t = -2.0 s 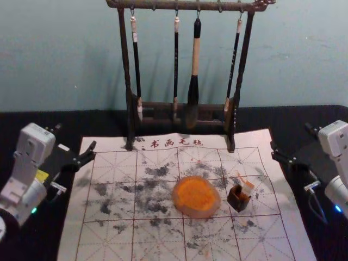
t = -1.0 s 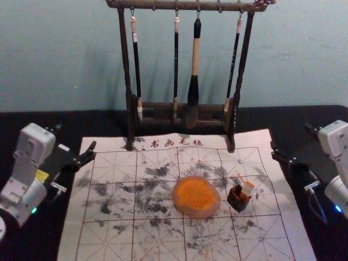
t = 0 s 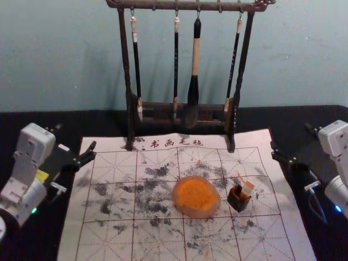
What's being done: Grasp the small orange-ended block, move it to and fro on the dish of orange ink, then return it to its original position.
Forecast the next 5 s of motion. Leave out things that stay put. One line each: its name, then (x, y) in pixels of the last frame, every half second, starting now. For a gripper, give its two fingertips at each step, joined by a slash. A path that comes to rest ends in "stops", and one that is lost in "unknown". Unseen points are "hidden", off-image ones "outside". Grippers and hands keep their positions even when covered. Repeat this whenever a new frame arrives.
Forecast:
robot's right gripper: (274, 142)/(305, 124) (274, 140)/(306, 123) (256, 158)/(284, 138) (239, 191)/(263, 168) (237, 196)/(261, 175) (237, 195)/(261, 176) (238, 195)/(259, 177) (243, 190)/(254, 181) (249, 187)/(252, 185) (249, 187)/(252, 185) (246, 188)/(249, 186)

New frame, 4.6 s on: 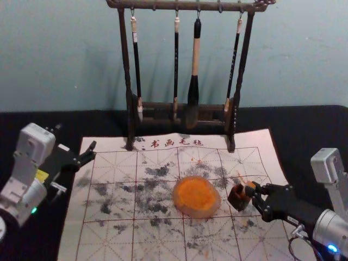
small orange-ended block: (246, 192) (244, 194) (245, 191) (246, 173) (236, 171) (218, 178) (205, 187) (196, 192) (191, 189) (190, 185) (192, 182)
robot's right gripper: (249, 187)/(252, 185) (246, 188)/(249, 186) (248, 185)/(250, 183) (252, 167)/(254, 165) (239, 160)/(242, 157) (217, 170)/(219, 167) (204, 185)/(206, 181) (195, 186)/(196, 183) (189, 186)/(191, 182) (187, 180)/(189, 177) (190, 176)/(192, 173)

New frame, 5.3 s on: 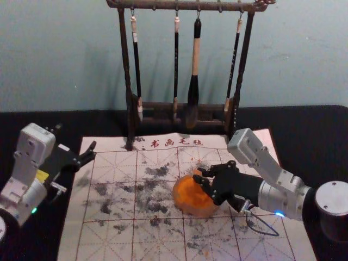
small orange-ended block: (196, 181) (203, 182) (202, 187) (199, 193) (193, 192) (187, 190) (189, 180) (197, 182) (204, 193) (195, 196) (189, 195)
robot's right gripper: (196, 175)/(198, 171) (202, 176)/(204, 173) (203, 182)/(205, 179) (199, 187)/(201, 184) (191, 189)/(192, 185) (185, 184)/(187, 180) (189, 174)/(191, 171) (197, 176)/(199, 173) (203, 187)/(205, 183) (195, 192)/(197, 189) (185, 191)/(187, 187)

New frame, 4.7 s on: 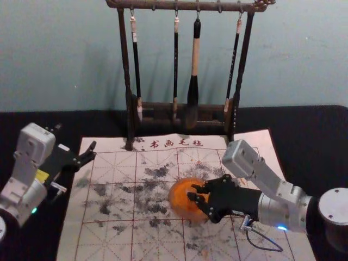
small orange-ended block: (192, 197) (187, 193) (188, 183) (198, 183) (199, 192) (192, 194) (188, 191) (200, 175) (218, 166) (228, 174) (238, 182)
robot's right gripper: (190, 192)/(192, 188) (184, 188)/(186, 185) (187, 177)/(189, 174) (199, 176)/(201, 173) (199, 187)/(201, 183) (190, 194)/(191, 190) (185, 186)/(187, 182) (197, 170)/(199, 167) (224, 157)/(226, 155) (249, 168)/(252, 165) (251, 181)/(253, 178)

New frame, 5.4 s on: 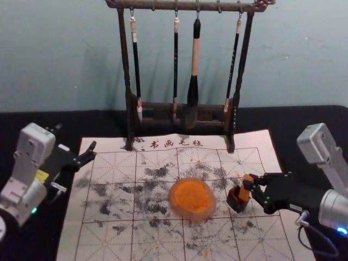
small orange-ended block: (246, 188) (240, 188) (238, 190) (237, 191) (237, 191) (237, 192) (238, 196) stops
robot's right gripper: (247, 180)/(249, 178) (240, 181)/(243, 178) (237, 184)/(239, 182) (236, 185)/(238, 182) (237, 185)/(239, 182) (235, 187)/(240, 181) (229, 192)/(243, 175) (226, 196)/(247, 171) (225, 181)/(247, 157) (252, 150)/(282, 133) (263, 173)/(293, 159)

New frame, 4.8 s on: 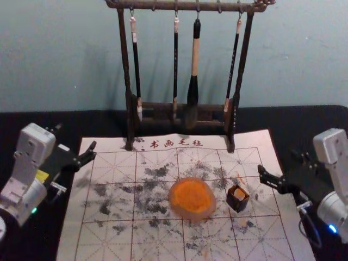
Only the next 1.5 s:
robot's right gripper: (261, 165)/(292, 150) (263, 173)/(293, 159) stops

